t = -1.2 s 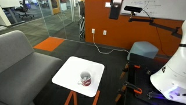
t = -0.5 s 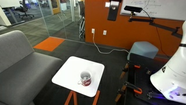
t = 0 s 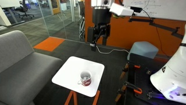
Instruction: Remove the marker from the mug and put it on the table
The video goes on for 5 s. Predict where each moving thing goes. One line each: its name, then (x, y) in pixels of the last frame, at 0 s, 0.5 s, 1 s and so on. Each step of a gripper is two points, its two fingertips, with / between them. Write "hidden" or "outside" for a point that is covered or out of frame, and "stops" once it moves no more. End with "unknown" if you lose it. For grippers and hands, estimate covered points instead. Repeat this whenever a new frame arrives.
marker with grey cap: (85, 79) (85, 79) (85, 79) (85, 79) (85, 79) (85, 79) (85, 78) (84, 78) (81, 74) (77, 71) (72, 73)
gripper: (103, 45)/(93, 51) (100, 65)/(88, 68) (97, 67)/(85, 70) (96, 69)/(87, 70) (92, 71)/(84, 72) (89, 75)/(84, 75) (87, 78)/(84, 78) (85, 77)/(83, 77) (84, 71)/(81, 72) (76, 69)/(74, 70) (69, 73)/(67, 74)

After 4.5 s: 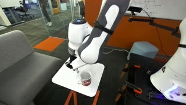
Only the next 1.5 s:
marker with grey cap: (77, 70) (72, 73) (66, 76) (63, 78)
gripper: (76, 69)/(74, 70) (69, 73)/(66, 74) (69, 74)/(67, 75) (69, 69)/(61, 72)

